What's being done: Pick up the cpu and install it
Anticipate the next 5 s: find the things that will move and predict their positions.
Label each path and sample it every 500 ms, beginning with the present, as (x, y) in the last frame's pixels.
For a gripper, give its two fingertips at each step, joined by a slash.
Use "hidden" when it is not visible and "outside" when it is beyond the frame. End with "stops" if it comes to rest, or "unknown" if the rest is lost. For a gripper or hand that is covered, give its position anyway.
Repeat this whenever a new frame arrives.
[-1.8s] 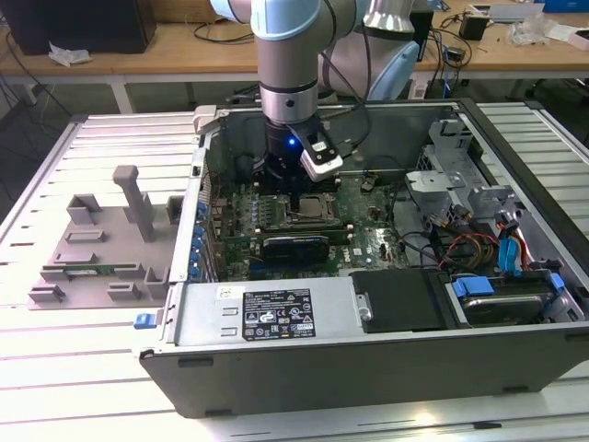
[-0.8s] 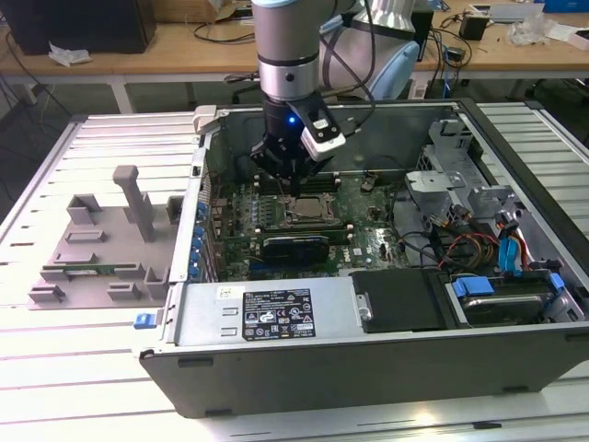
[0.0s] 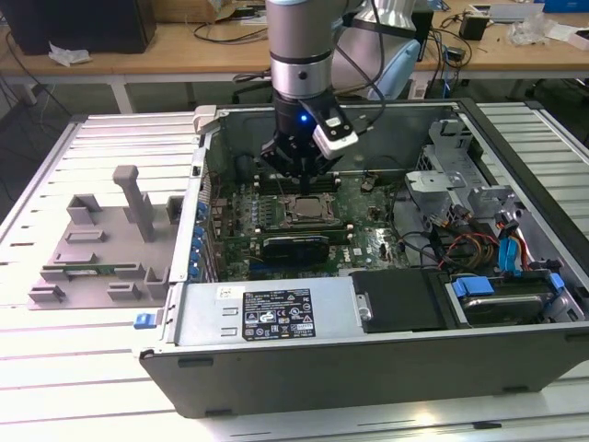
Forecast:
gripper: (303, 194)/(303, 194) (313, 193)/(312, 193) (313, 191)/(313, 191) (313, 191)/(313, 191) (313, 190)/(313, 190) (313, 190)/(313, 190) (313, 188)/(313, 188) (311, 188)/(311, 188) (296, 189)/(296, 189) (289, 189)/(288, 189) (282, 189)/(282, 189)

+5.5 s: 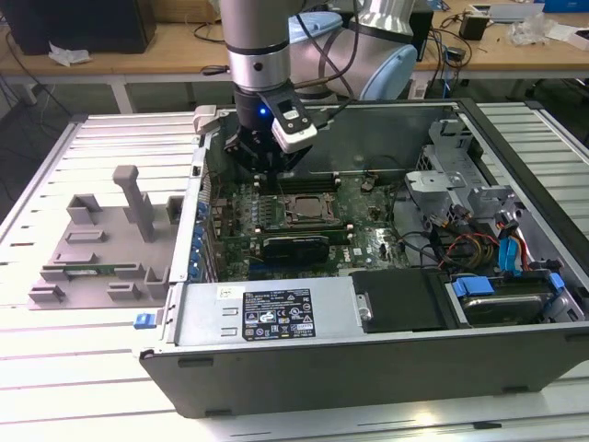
thin metal CPU socket lever: (280, 185) (280, 185) (280, 185) (280, 185) (280, 185) (280, 185) (280, 185) (291, 186) (302, 187) stops
gripper: (275, 189)/(275, 189) (272, 190)/(272, 190) (270, 186)/(270, 186) (267, 180)/(266, 180) (265, 174)/(265, 174) (265, 173)/(265, 173) (268, 173)/(268, 173) (277, 172)/(277, 172) (292, 172)/(292, 172) stops

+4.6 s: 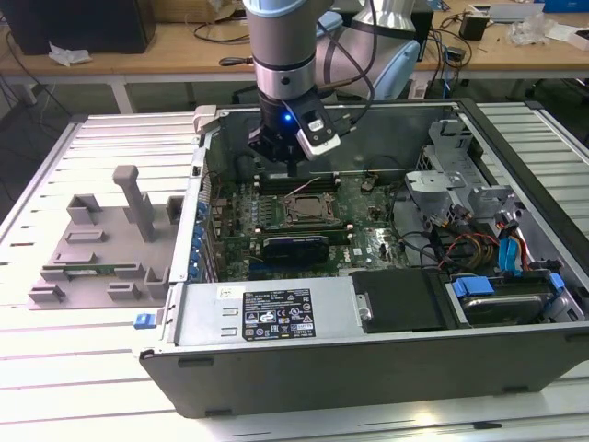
gripper: (293, 174)/(293, 174) (295, 175)/(295, 175) (296, 176)/(295, 176) (298, 178)/(298, 178) (302, 180)/(302, 180) (306, 181)/(305, 181) (307, 183)/(307, 183) (309, 184)/(308, 184) stops

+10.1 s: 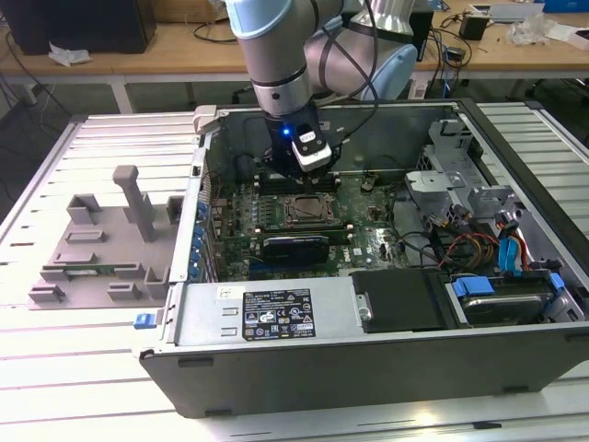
gripper: (312, 192)/(312, 192) (313, 197)/(313, 198) (313, 198)/(313, 198) (306, 200)/(306, 200) (302, 200)/(302, 200) (303, 195)/(302, 195) (303, 188)/(303, 188) (304, 187)/(303, 187) (306, 188)/(306, 188) (308, 190)/(307, 190) (308, 193)/(308, 193)

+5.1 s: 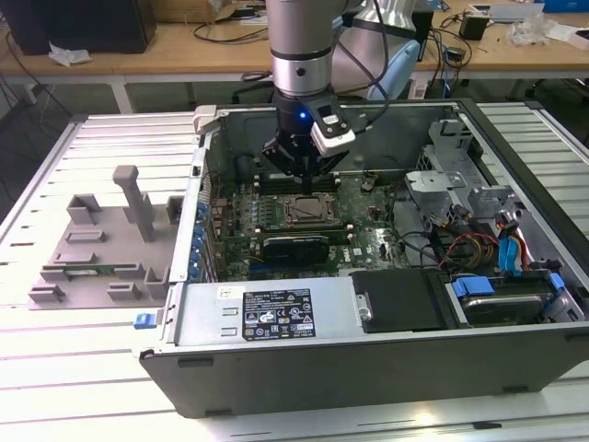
gripper: (309, 194)/(308, 194) (309, 195)/(308, 195) (308, 194)/(308, 194) (308, 194)/(308, 194) (308, 194)/(308, 194) (309, 191)/(308, 191) (309, 189)/(308, 189) (309, 190)/(309, 190) (309, 193)/(309, 193) (310, 197)/(310, 197) (311, 206)/(310, 206)

